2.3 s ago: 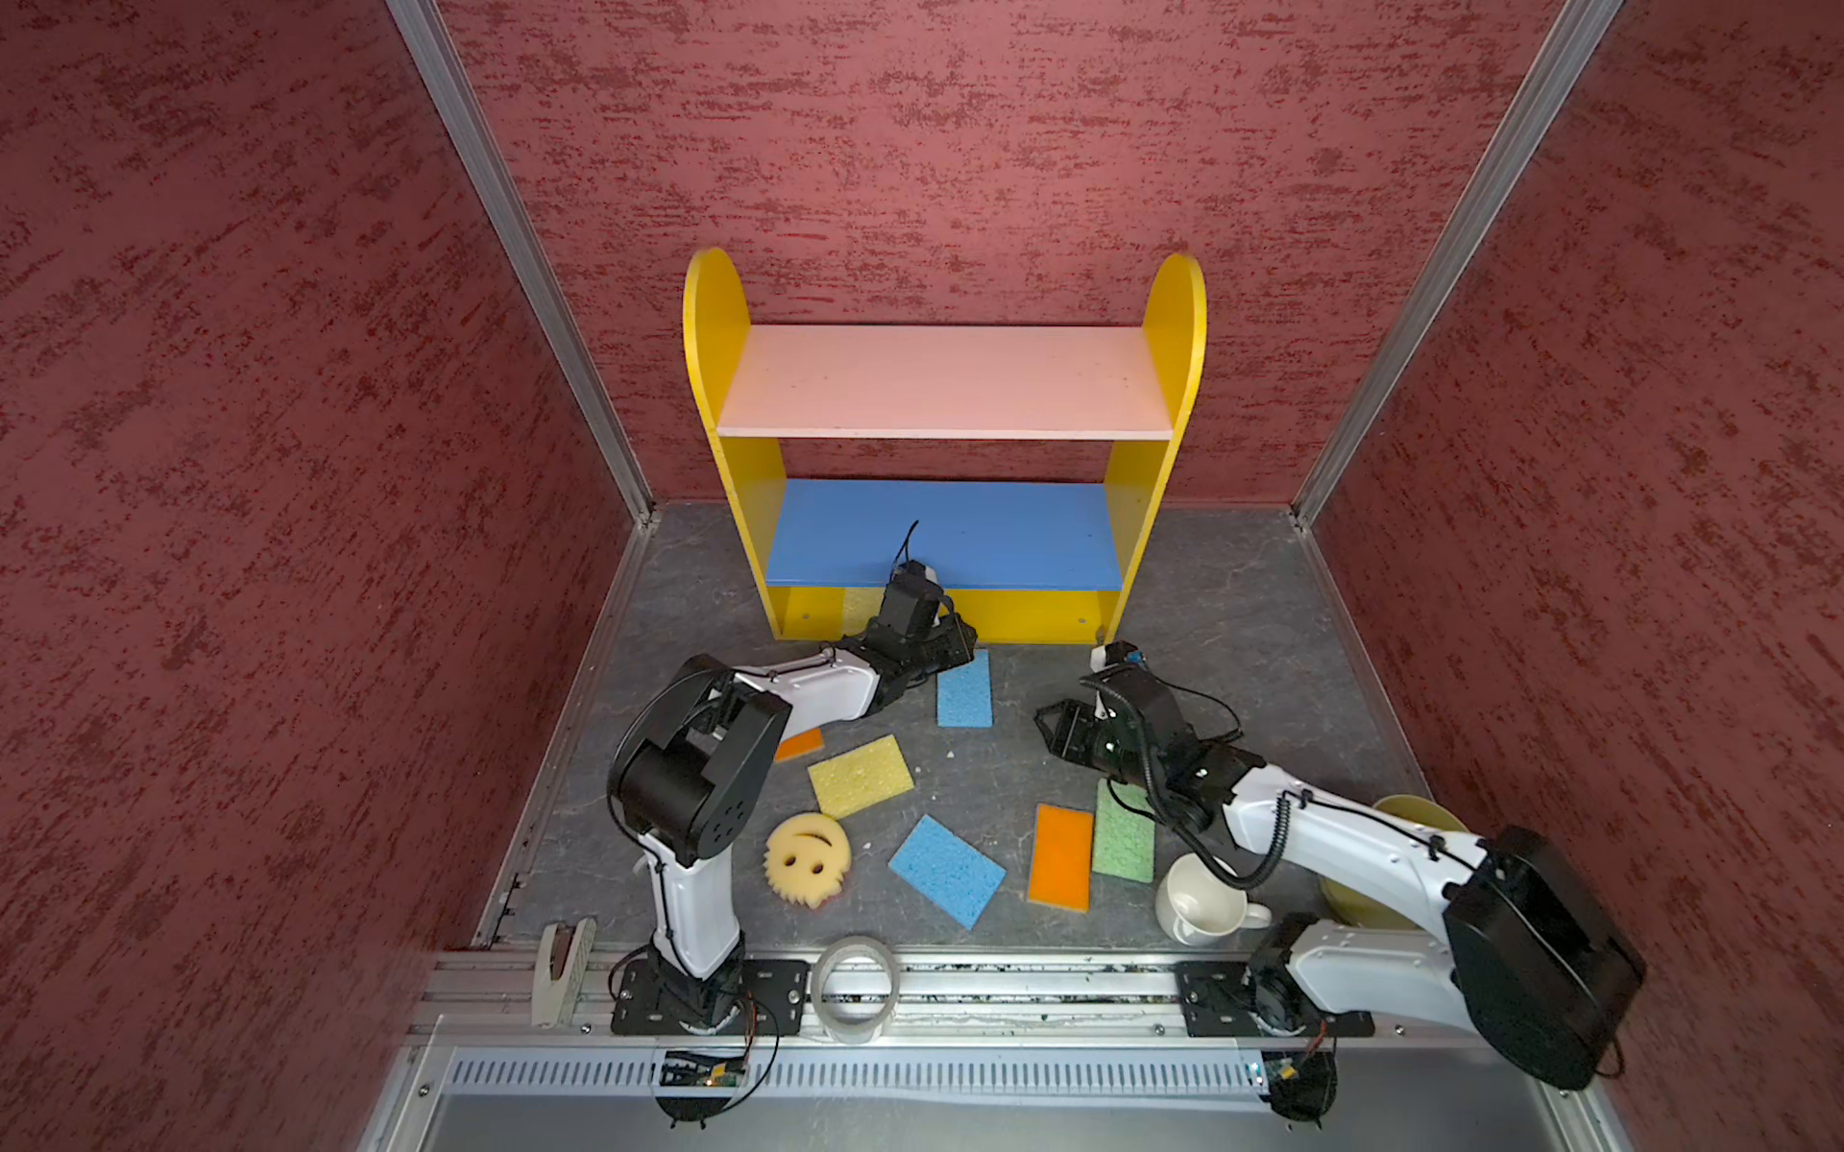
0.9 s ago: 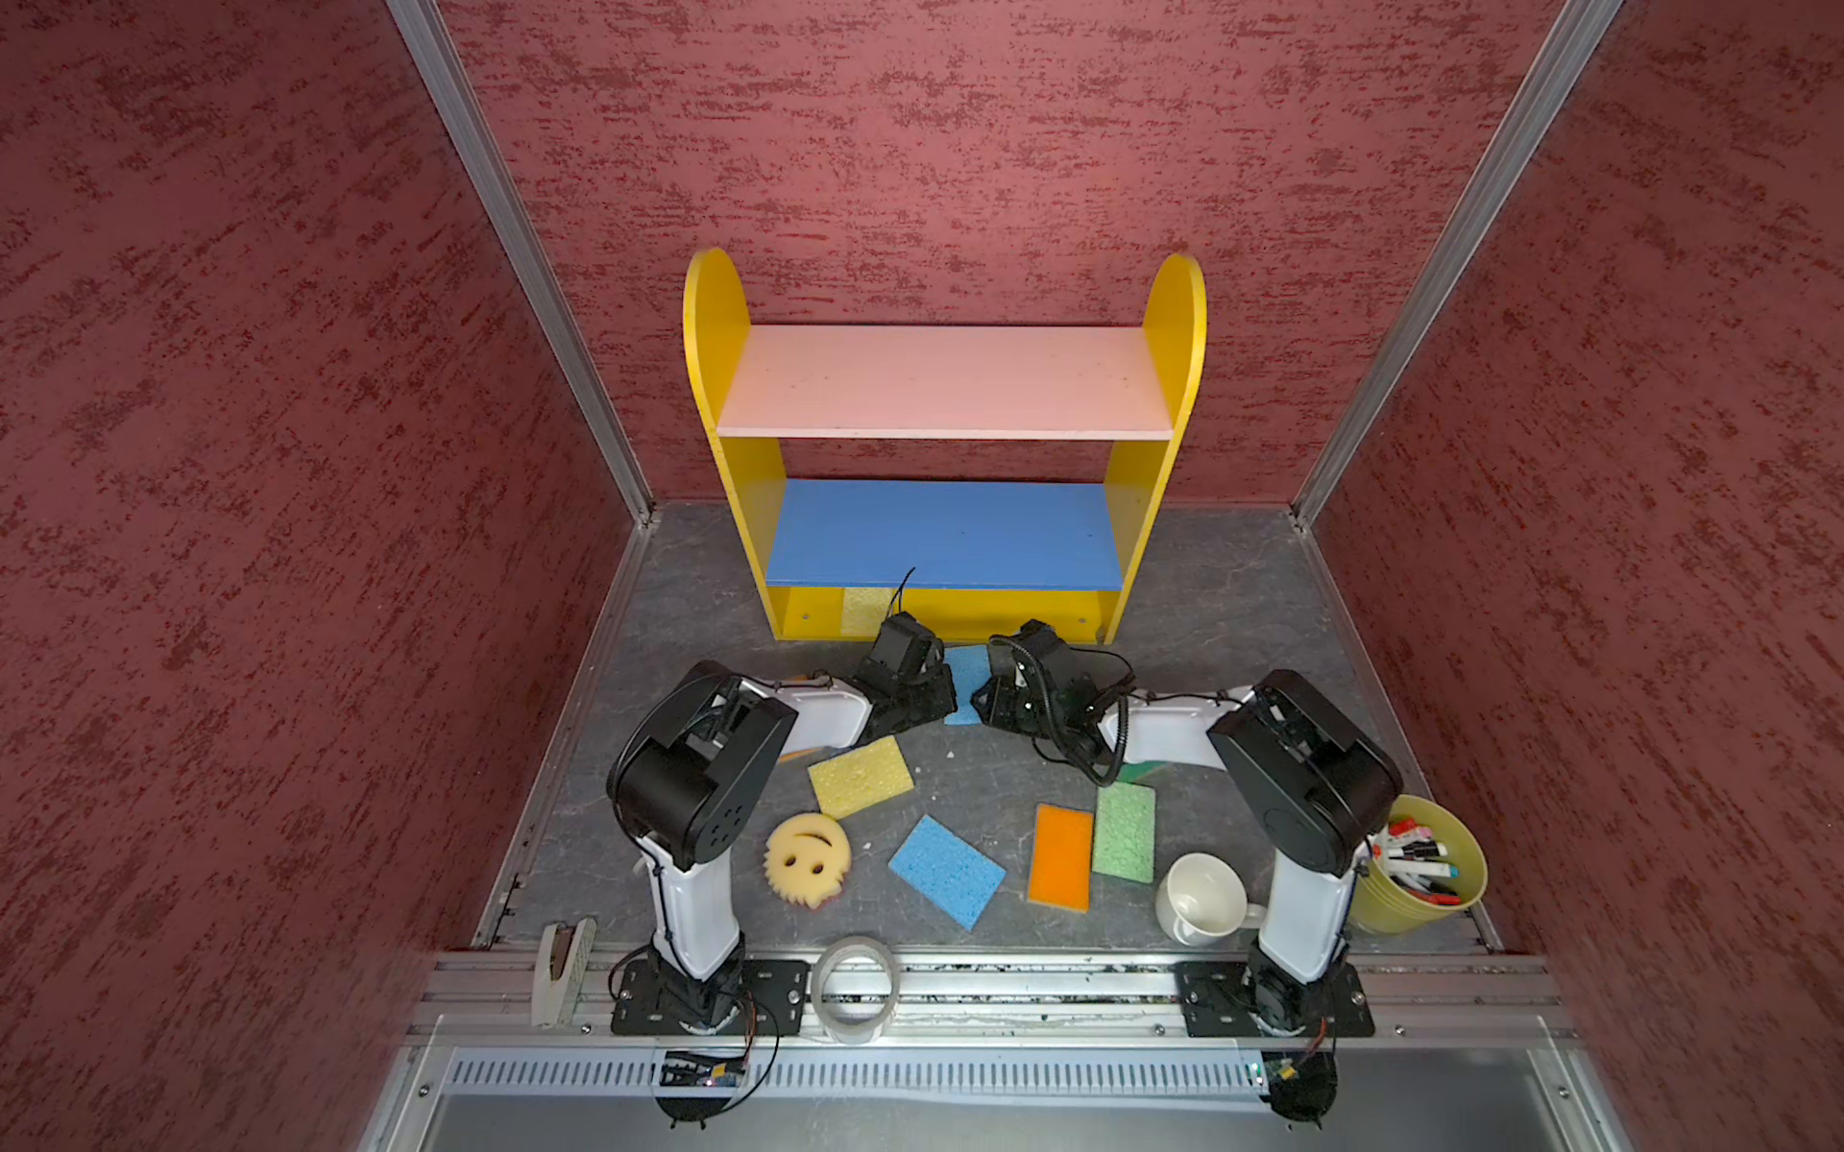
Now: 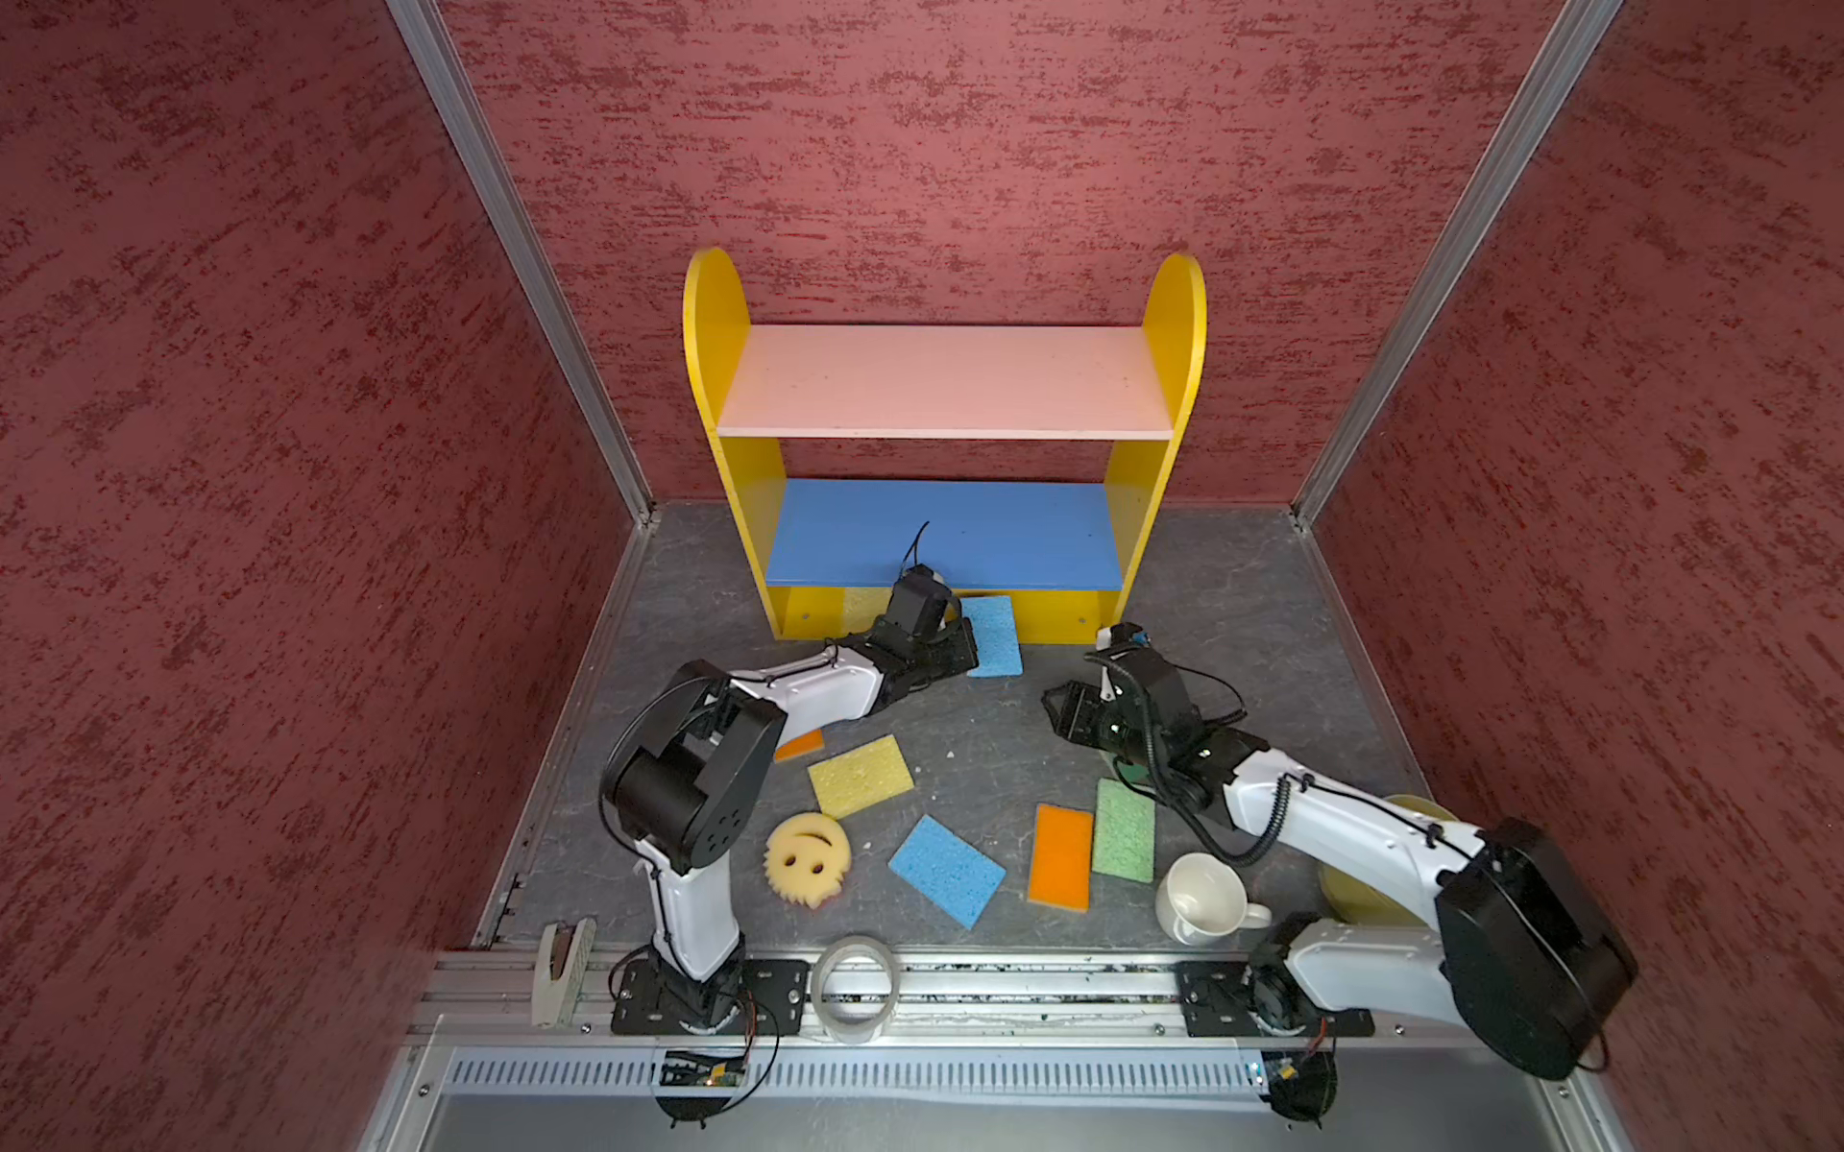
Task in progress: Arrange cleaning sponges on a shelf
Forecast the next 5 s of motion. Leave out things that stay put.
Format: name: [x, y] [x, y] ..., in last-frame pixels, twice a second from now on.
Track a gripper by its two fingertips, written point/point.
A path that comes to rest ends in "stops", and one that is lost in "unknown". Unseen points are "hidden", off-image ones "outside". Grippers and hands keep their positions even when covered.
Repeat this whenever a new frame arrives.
robot's left gripper: [973, 647]/[973, 647] [986, 619]/[988, 619] [980, 614]/[998, 609] [971, 662]/[994, 658] [994, 674]/[994, 674] [990, 664]/[990, 664] [998, 656]/[998, 656] [1003, 648]/[1003, 648] [980, 634]/[980, 633] [927, 653]/[931, 652] [883, 668]/[894, 665]
robot's right gripper: [1045, 697]/[1071, 704] [1051, 704]/[1078, 711] [1051, 706]/[1078, 713] [1058, 715]/[1085, 723] [1062, 712]/[1089, 719] [1063, 714]/[1090, 722] [1063, 720]/[1090, 727] [1064, 726]/[1089, 733] [1053, 687]/[1056, 688] [1026, 672]/[1026, 672] [1008, 646]/[1009, 646]

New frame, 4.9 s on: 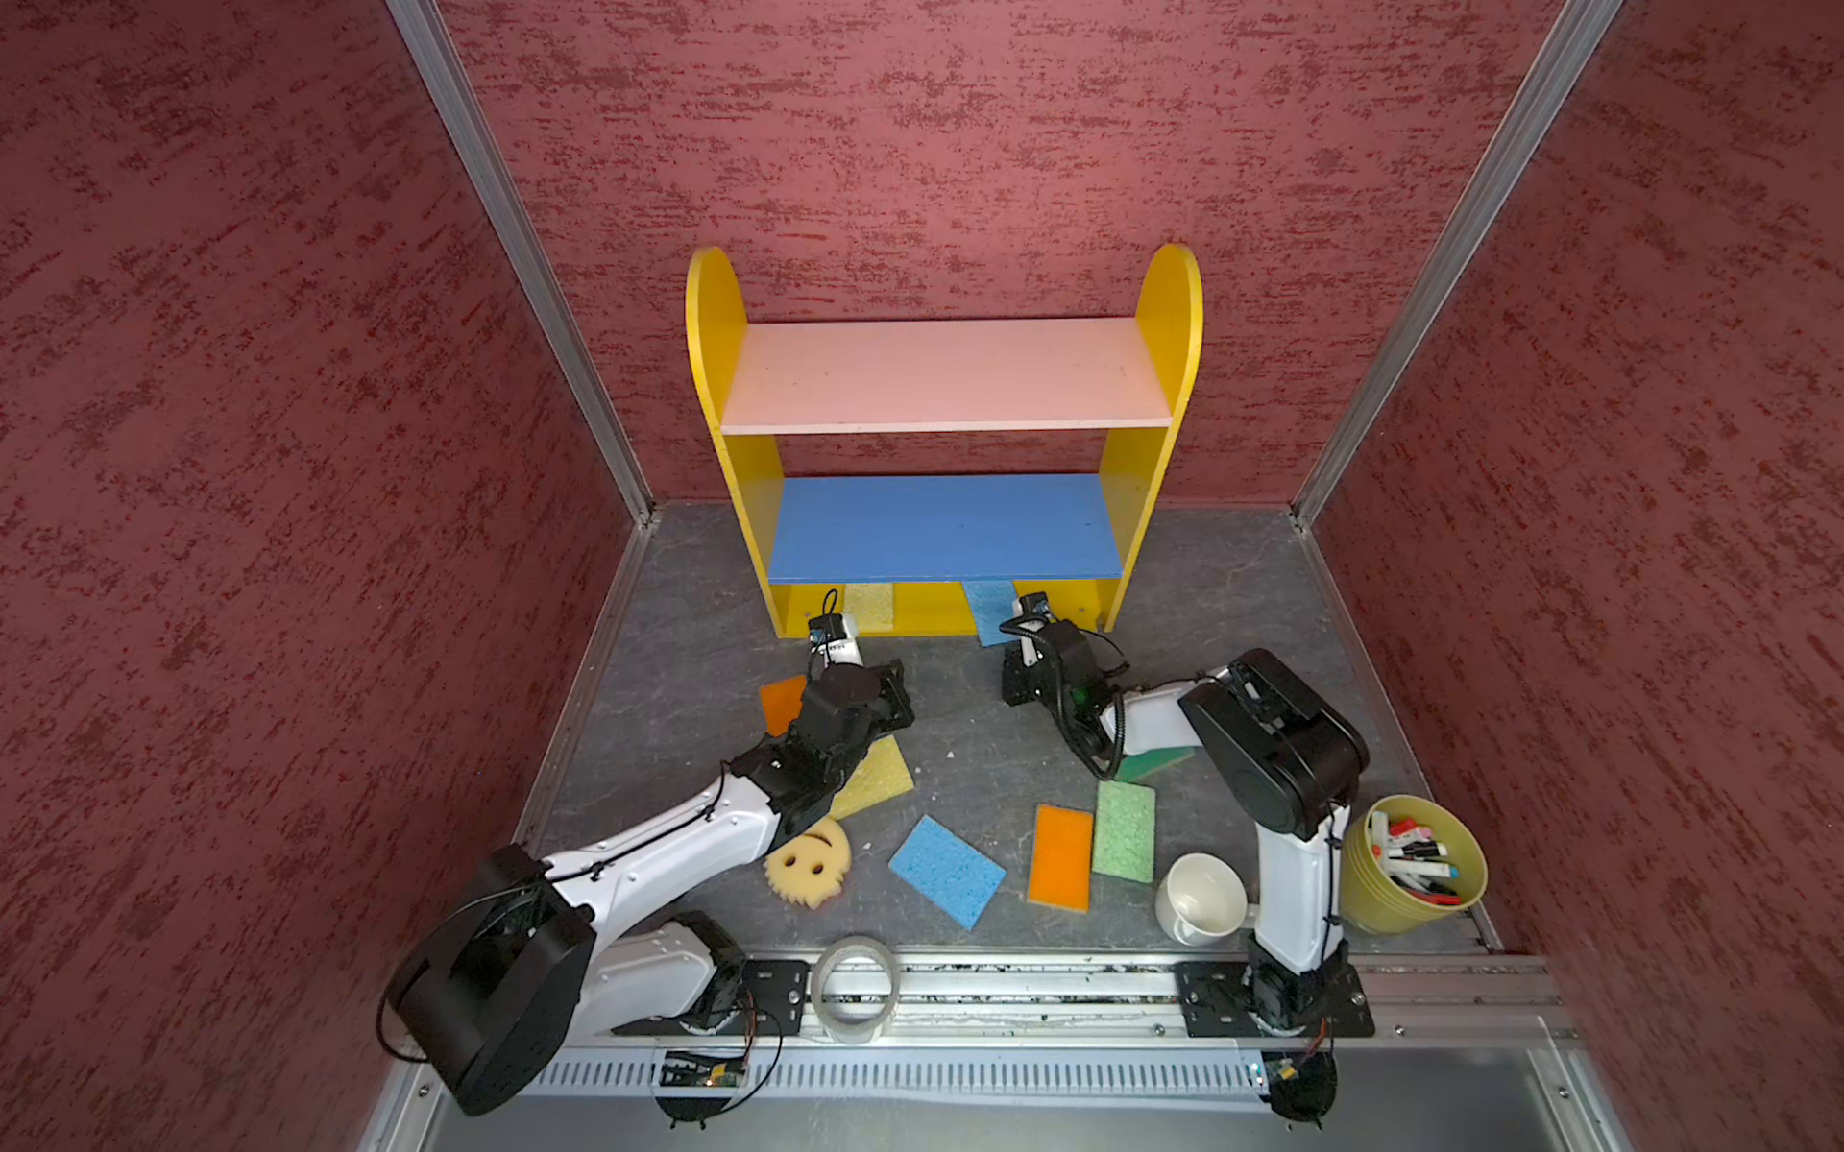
robot's left gripper: [891, 668]/[901, 665] [861, 675]/[872, 672] [852, 682]/[864, 678] [845, 685]/[858, 681] [829, 691]/[843, 686] [828, 692]/[842, 687] [830, 694]/[844, 689] [830, 695]/[844, 689] [824, 696]/[839, 690] [819, 697]/[834, 690] [801, 704]/[840, 687]

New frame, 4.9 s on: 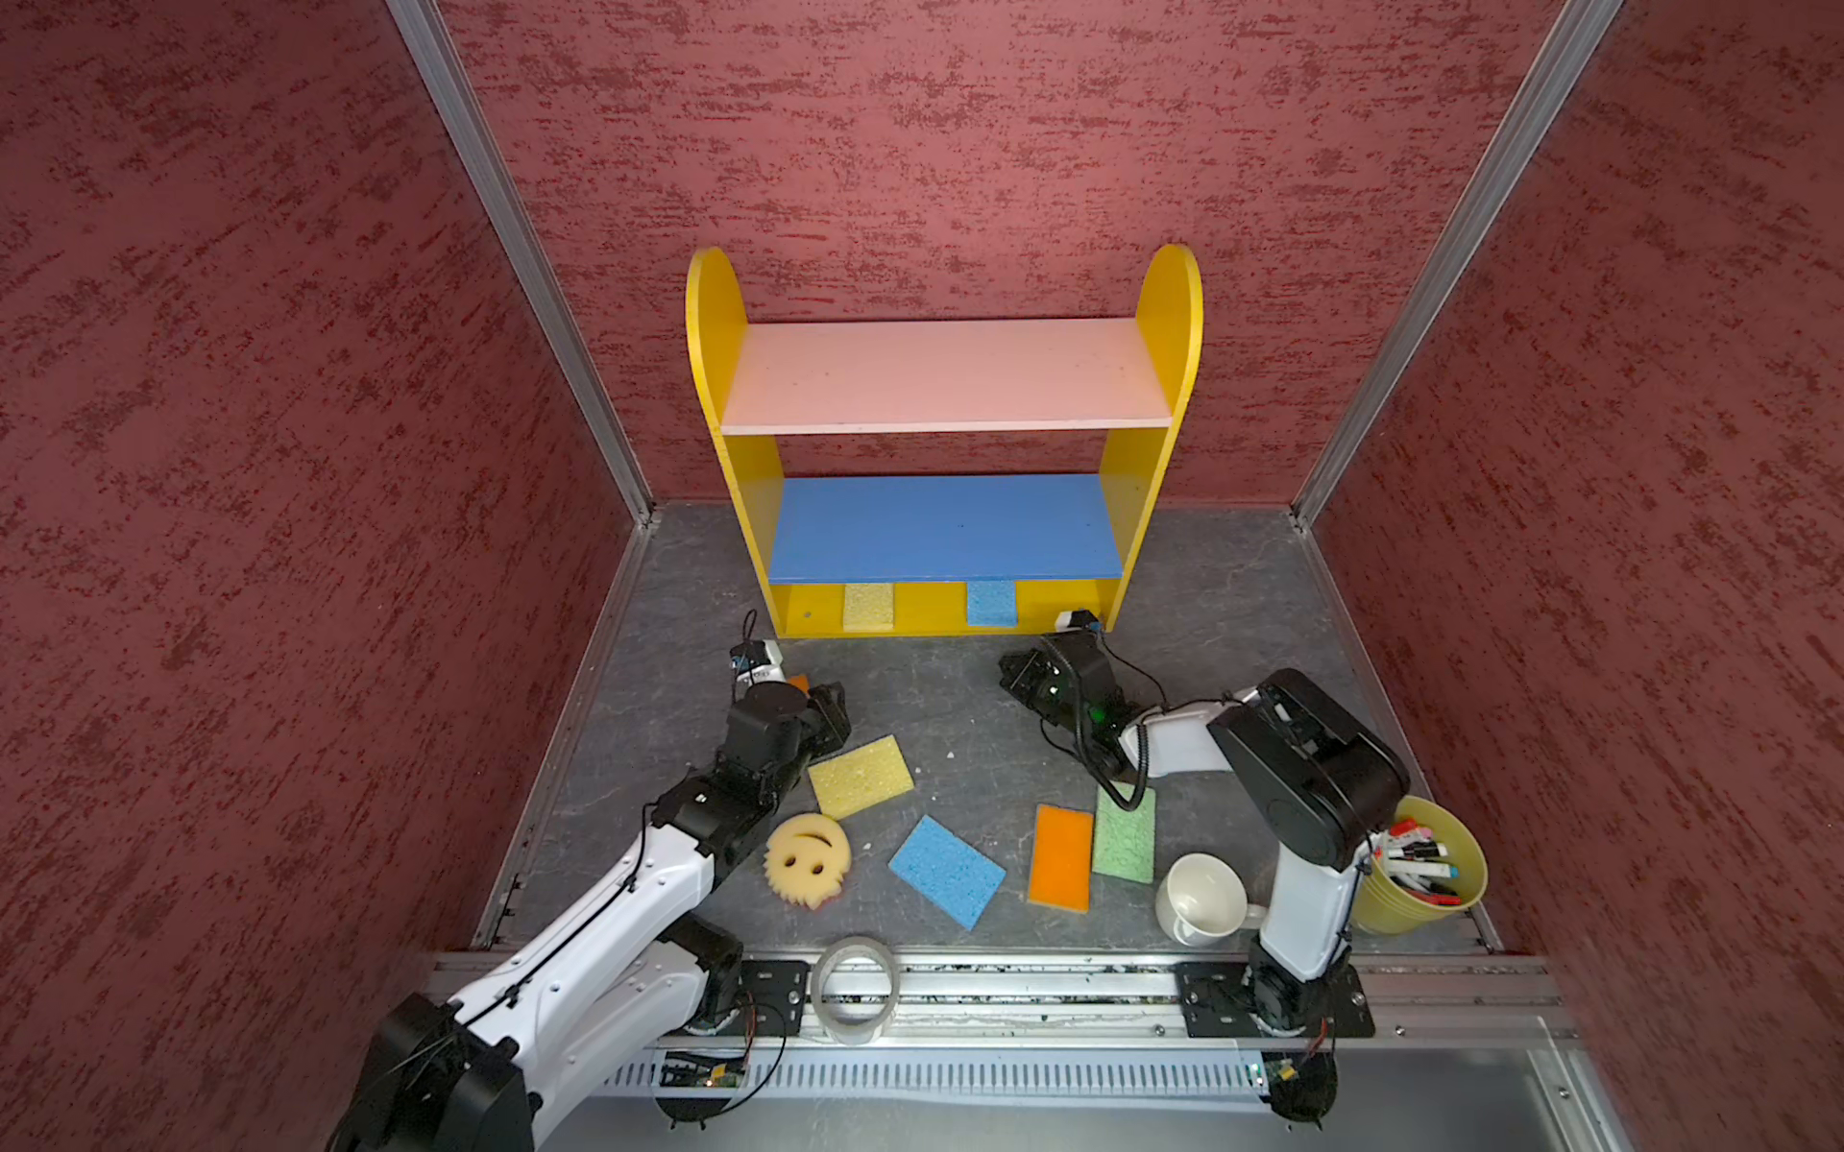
blue sponge: [945, 870] [945, 870] [945, 870] [945, 870] [945, 870] [943, 870] [939, 870] [942, 863] [948, 811] [957, 708] [939, 671]
robot's left gripper: [807, 703]/[840, 689] [782, 744]/[845, 715] [788, 770]/[838, 744] [783, 746]/[828, 715] [799, 732]/[843, 702] [801, 733]/[845, 703] [801, 733]/[845, 703] [801, 733]/[845, 703] [803, 730]/[850, 700] [825, 722]/[870, 701] [859, 730]/[900, 711]
robot's right gripper: [1005, 660]/[1005, 660] [984, 691]/[998, 690] [981, 738]/[1004, 726] [973, 806]/[996, 784] [959, 858]/[977, 837] [954, 867]/[969, 850] [948, 860]/[958, 848] [956, 846]/[957, 846] [968, 795]/[968, 795] [977, 705]/[977, 705] [963, 670]/[963, 670]

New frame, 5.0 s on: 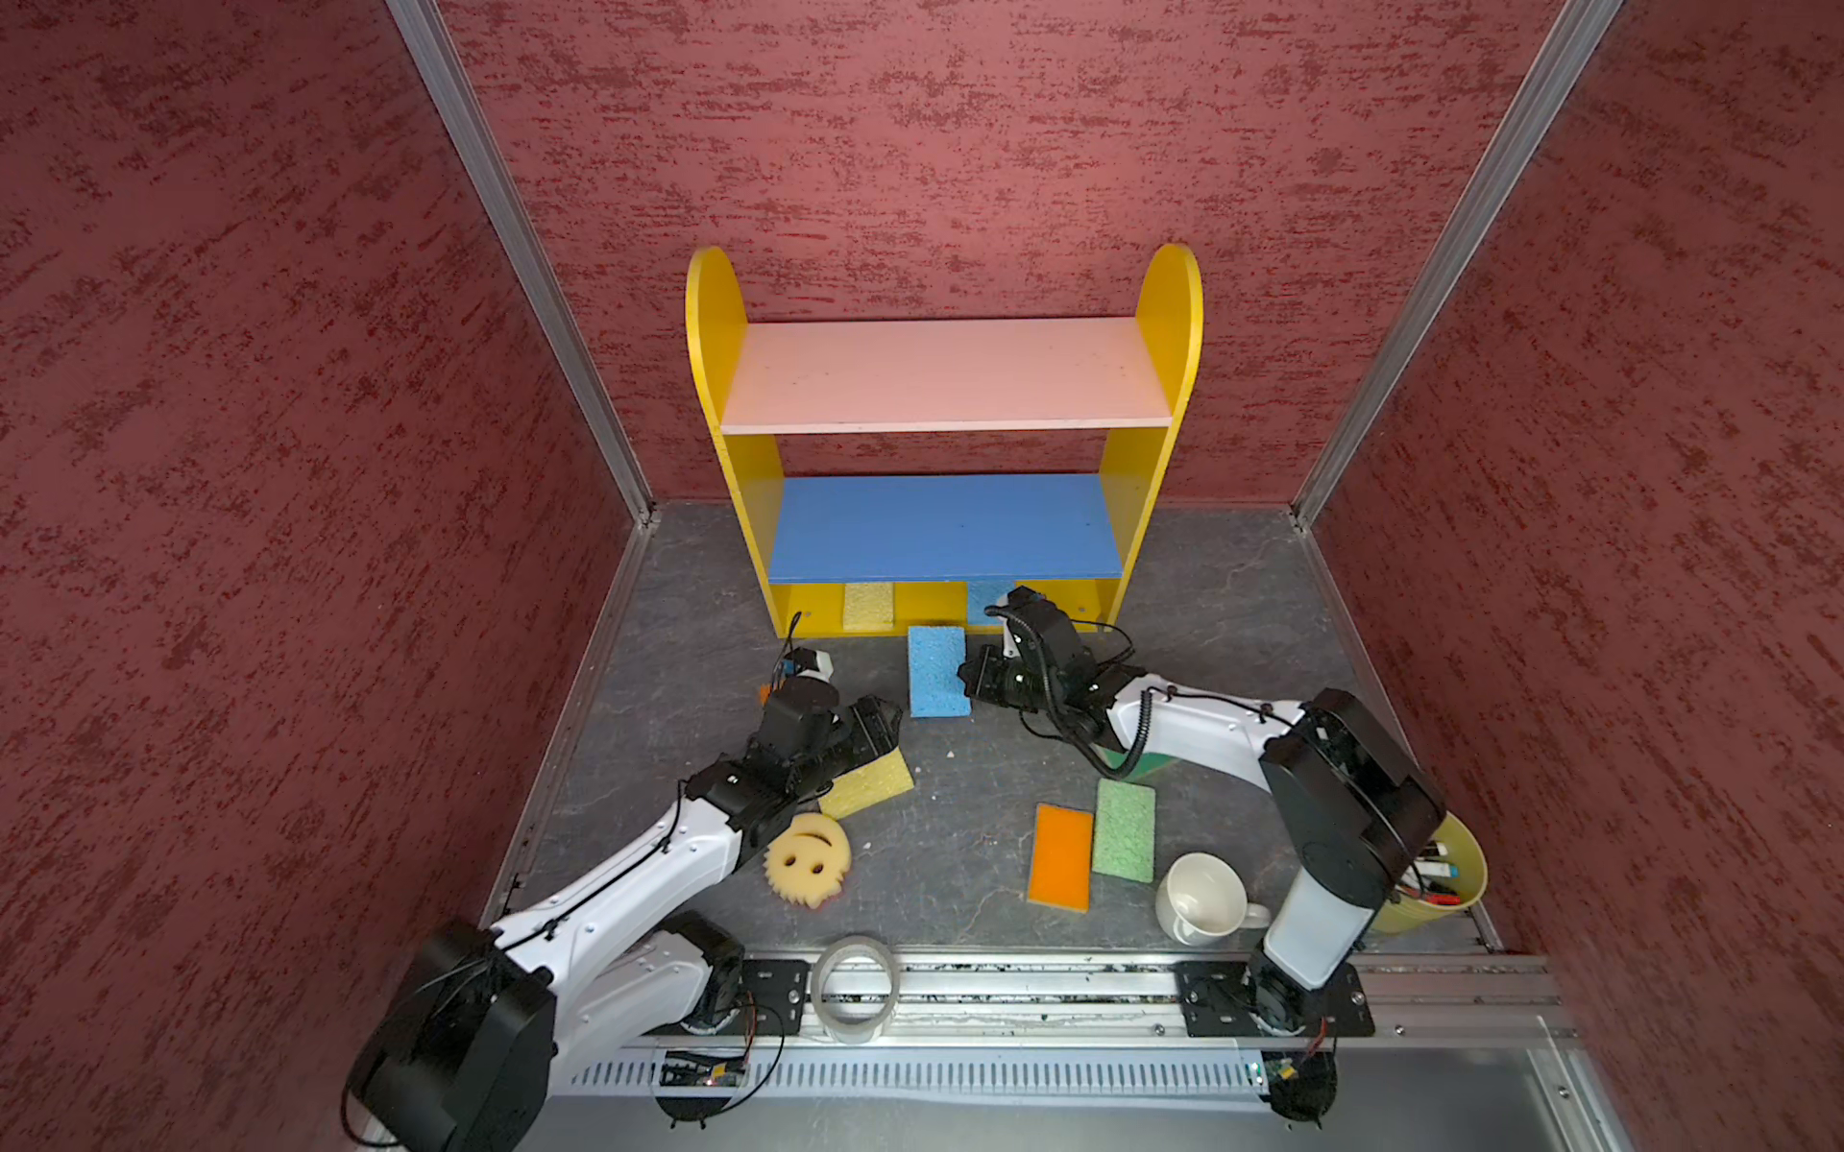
blue sponge: [939, 671] [939, 668] [939, 665] [941, 661] [942, 657] [927, 658] [934, 632] stops
robot's left gripper: [859, 730]/[900, 711] [899, 694]/[925, 683] [909, 690]/[926, 682] [921, 684]/[924, 683] [922, 679]/[922, 679] [910, 678]/[911, 678] [920, 650]/[920, 650] [920, 642]/[922, 641] [913, 652]/[935, 645] [949, 684]/[949, 684] [933, 679]/[934, 679]
robot's right gripper: [963, 670]/[963, 670] [964, 668]/[964, 668] [963, 666]/[963, 666] [963, 660]/[963, 660] [953, 655]/[973, 666] [1010, 652]/[1032, 662] [1035, 667]/[1059, 677] [1041, 677]/[1066, 687] [1052, 689]/[1076, 698] stops

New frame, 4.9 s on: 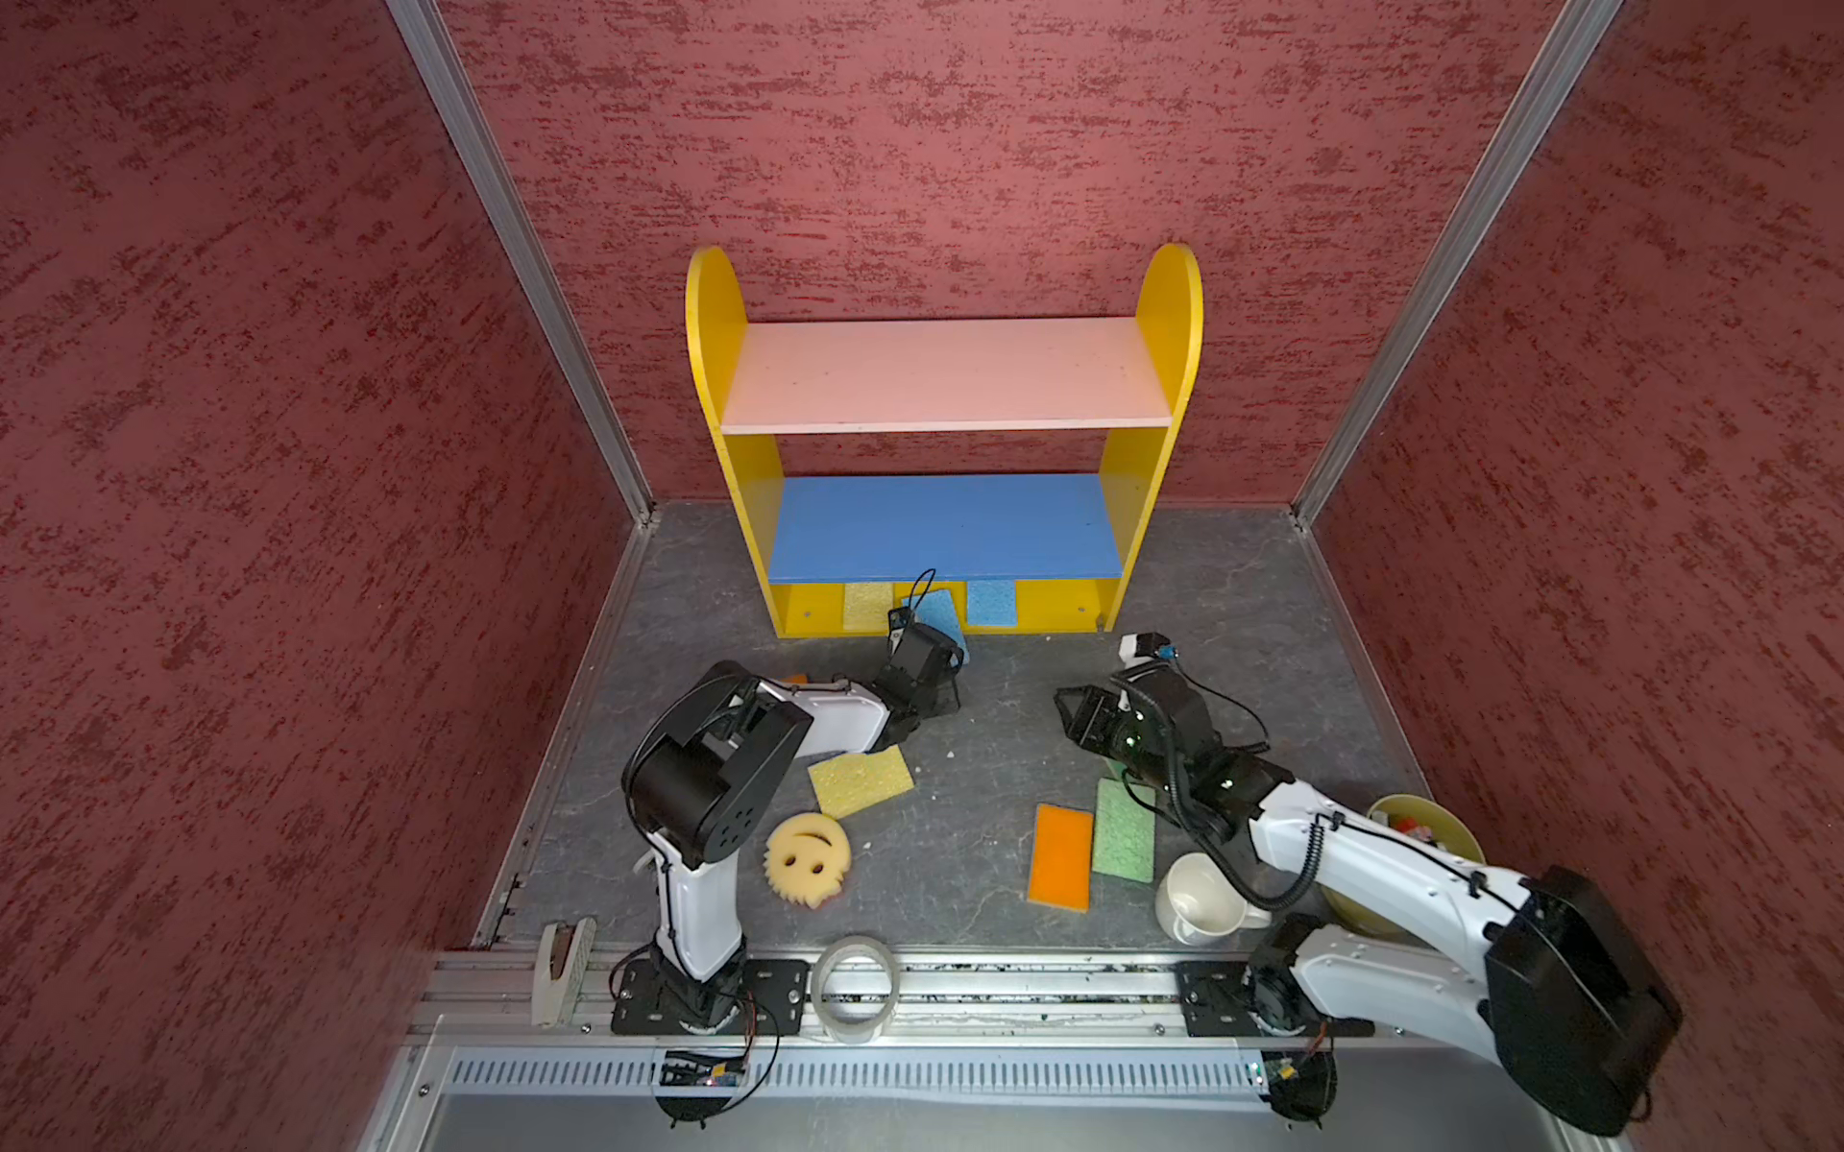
robot's left gripper: [936, 685]/[936, 685] [929, 658]/[929, 658] [934, 648]/[934, 647] [936, 649]/[936, 649] [937, 644]/[937, 644] [945, 641]/[945, 641] [919, 657]/[923, 656] [926, 667]/[926, 667] [938, 653]/[938, 652] [934, 631]/[934, 631] [950, 653]/[950, 653]
robot's right gripper: [1057, 695]/[1082, 704] [1054, 703]/[1079, 713] [1051, 703]/[1076, 713] [1051, 705]/[1076, 714] [1047, 708]/[1071, 717] [1041, 707]/[1063, 712] [1027, 696]/[1032, 695] stops

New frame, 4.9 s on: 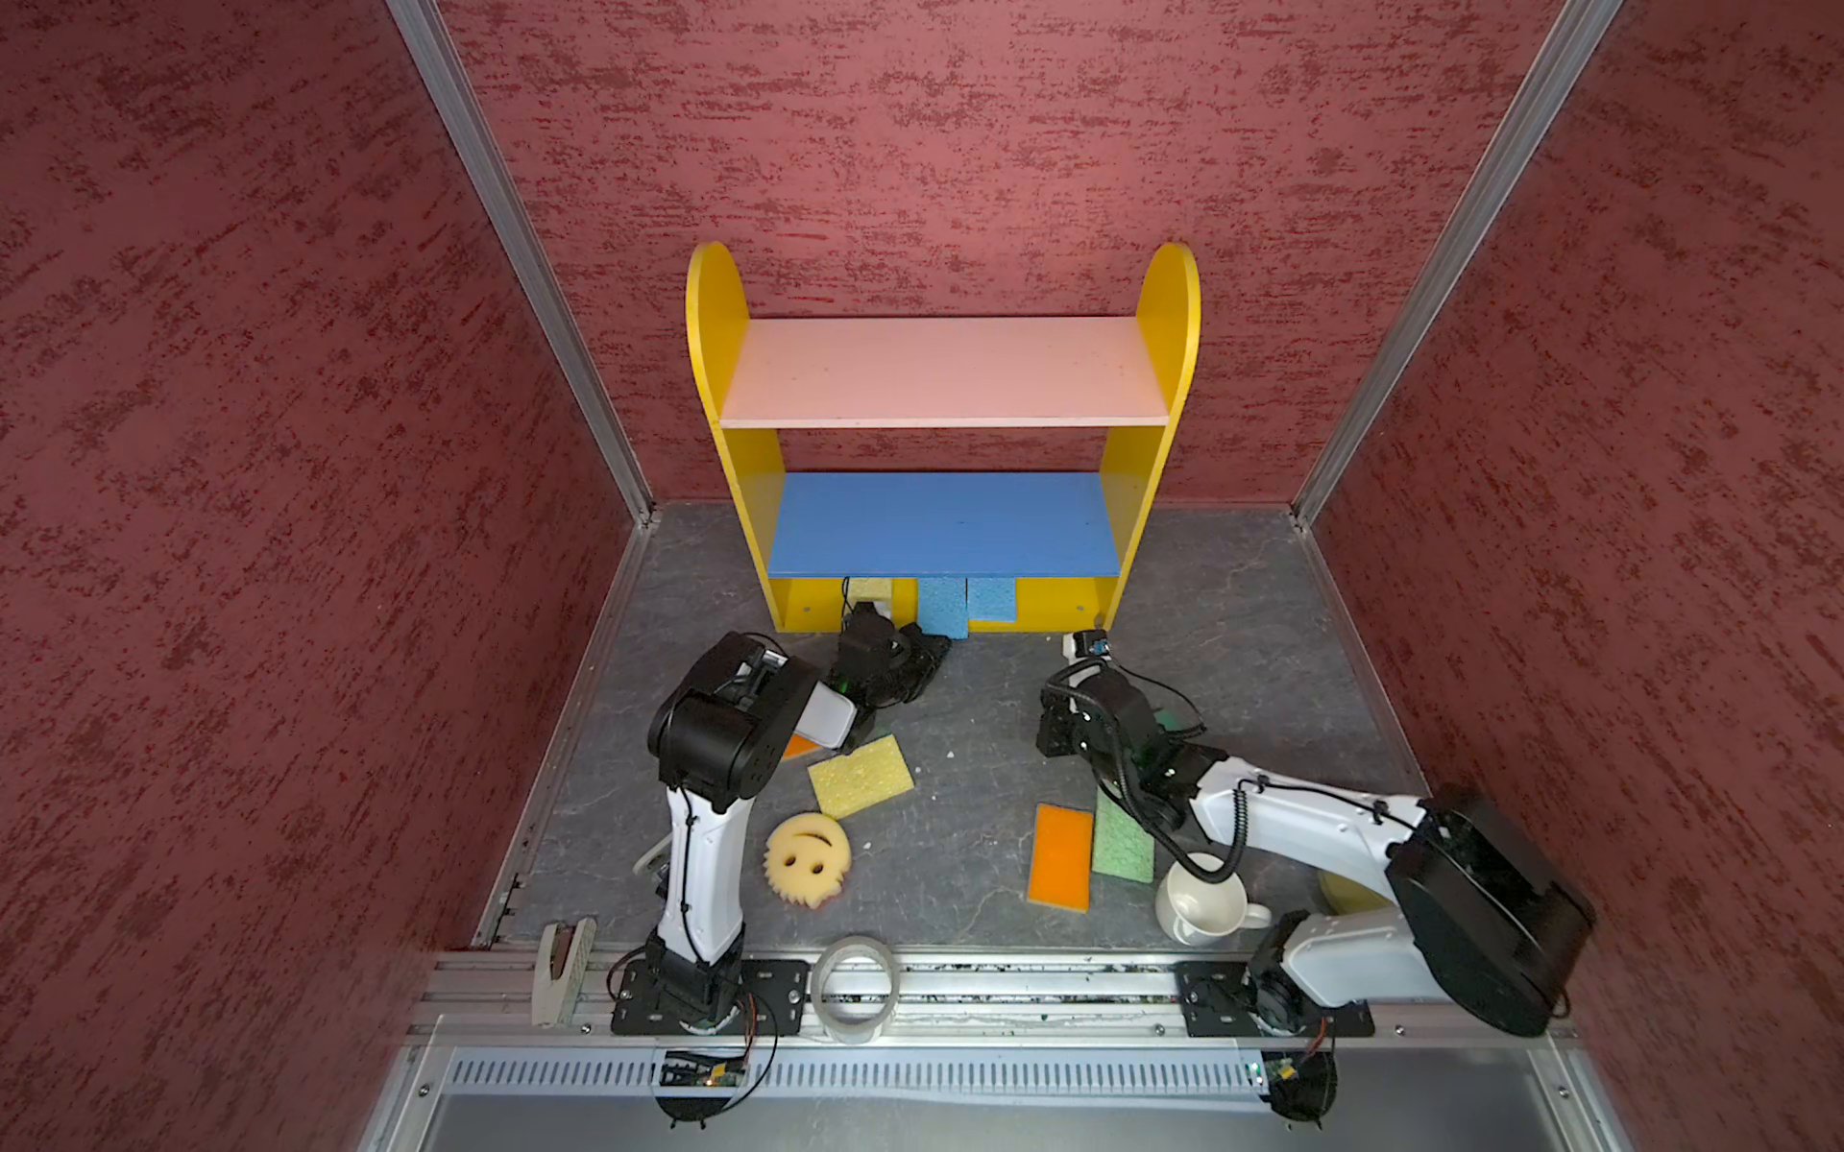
robot's left gripper: [949, 642]/[949, 642] [952, 640]/[952, 640] [945, 629]/[945, 629] [954, 626]/[954, 626] [955, 627]/[955, 627] [922, 641]/[940, 627] [820, 702]/[870, 667] [860, 704]/[891, 684] stops
robot's right gripper: [1043, 696]/[1043, 696] [1045, 702]/[1046, 702] [1046, 703]/[1046, 703] [1046, 703]/[1046, 703] [1048, 709]/[1048, 709] [1041, 720]/[1053, 719] [1020, 734]/[1033, 731] [1018, 670]/[1018, 670] [1004, 609]/[1004, 609] [1000, 583]/[1000, 583] [991, 604]/[992, 604]

